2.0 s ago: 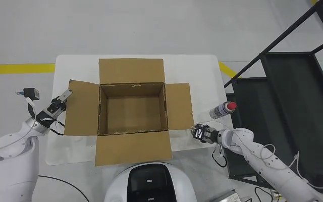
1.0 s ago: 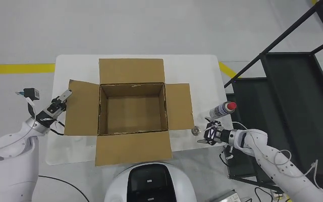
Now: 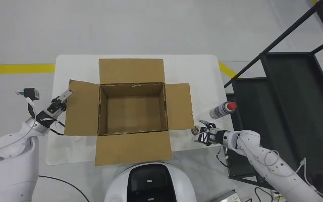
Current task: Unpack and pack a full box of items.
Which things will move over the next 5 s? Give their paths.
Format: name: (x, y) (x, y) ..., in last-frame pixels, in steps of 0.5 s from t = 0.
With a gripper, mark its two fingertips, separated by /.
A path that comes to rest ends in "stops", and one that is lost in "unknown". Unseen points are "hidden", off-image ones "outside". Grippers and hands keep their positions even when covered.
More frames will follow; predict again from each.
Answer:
round metal flange: (196, 131) (196, 131) (196, 131) (196, 131) (196, 131) (196, 131) (201, 126) (207, 116) (201, 105) (183, 100) (174, 99)
robot's right gripper: (195, 144)/(200, 121) (193, 142)/(199, 122) (192, 138)/(196, 126) (193, 134)/(195, 128) (195, 131)/(195, 130) (194, 131)/(194, 130) (199, 129)/(200, 128) (208, 120)/(209, 119) (202, 107)/(202, 106) (180, 102)/(180, 101) (179, 102)/(179, 101)

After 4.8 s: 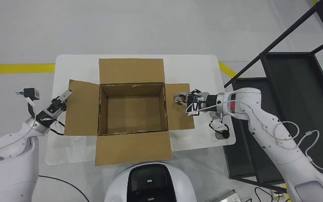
round metal flange: (180, 99) (164, 100) (149, 101) (140, 106) (141, 119) (142, 124) (143, 128) (144, 131) stops
robot's right gripper: (179, 102)/(179, 101) (171, 104)/(171, 103) (147, 104)/(146, 103) (138, 107)/(138, 106) (142, 116)/(135, 90) (158, 115)/(154, 79) (189, 118)/(203, 83) (190, 118)/(203, 83) (190, 118)/(203, 83) (208, 121)/(228, 93) (216, 127)/(238, 103)

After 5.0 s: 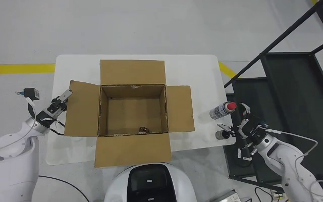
hollow metal cylinder: (223, 135) (223, 135) (223, 135) (223, 135) (223, 135) (223, 135) (222, 135) (216, 129) (206, 116) (206, 116) (177, 115)
robot's right gripper: (216, 127)/(238, 103) (225, 126)/(249, 107) (220, 137)/(240, 121) (217, 143)/(235, 129) (214, 141)/(233, 127) (213, 140)/(229, 128) (217, 135)/(223, 130) (208, 136)/(213, 128) (199, 121)/(205, 111) (199, 121)/(205, 111) (172, 122)/(174, 111)

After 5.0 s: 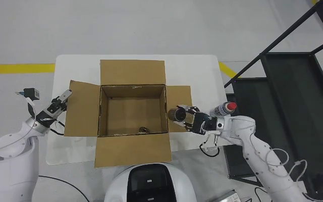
hollow metal cylinder: (177, 115) (142, 111) (137, 108) (138, 114) (137, 120) (136, 125) (136, 128) stops
robot's right gripper: (172, 122)/(174, 111) (139, 118)/(140, 107) (134, 115)/(134, 104) (135, 120)/(135, 98) (142, 124)/(143, 88) (182, 119)/(200, 88) (195, 119)/(216, 91) (218, 112)/(244, 95) (221, 117)/(245, 105) (223, 116)/(246, 105) (215, 118)/(236, 109)

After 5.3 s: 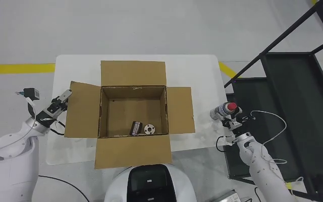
spray can with red cap: (223, 110) (223, 110) (218, 100) (208, 85) (179, 89) (160, 92) (141, 95) (139, 100) (136, 109) (135, 114) (136, 114)
robot's left gripper: (73, 98)/(70, 91) (73, 98)/(70, 91) (73, 98)/(70, 91) (73, 98)/(70, 91) (73, 98)/(70, 91) (73, 98)/(70, 91) (73, 98)/(70, 91) (73, 98)/(70, 91) (73, 98)/(70, 91) (78, 95)/(74, 87) (91, 89)/(76, 82)
robot's right gripper: (214, 114)/(235, 106) (213, 111)/(232, 105) (215, 105)/(224, 102) (197, 90)/(208, 78) (172, 98)/(179, 84) (172, 98)/(179, 84) (138, 103)/(139, 87) (143, 112)/(141, 99) (134, 116)/(133, 86) (144, 122)/(144, 87) (171, 119)/(182, 89)

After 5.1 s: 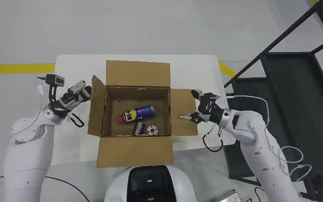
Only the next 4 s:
spray can with red cap: (137, 114) (137, 114) (137, 114) (134, 114) (130, 115) stops
robot's left gripper: (97, 89)/(83, 83) (122, 94)/(116, 91) (123, 96)/(118, 93) (122, 97)/(119, 93) (119, 96)/(117, 93) (117, 96)/(117, 96) (98, 83)/(89, 79) (92, 80)/(83, 77) (81, 72)/(77, 68)
robot's right gripper: (178, 120)/(191, 91) (190, 128)/(201, 108) (187, 128)/(198, 113) (179, 121)/(185, 100) (146, 129)/(148, 104) (141, 130)/(145, 104) (142, 124)/(147, 97) (146, 124)/(148, 100) (179, 123)/(178, 111)

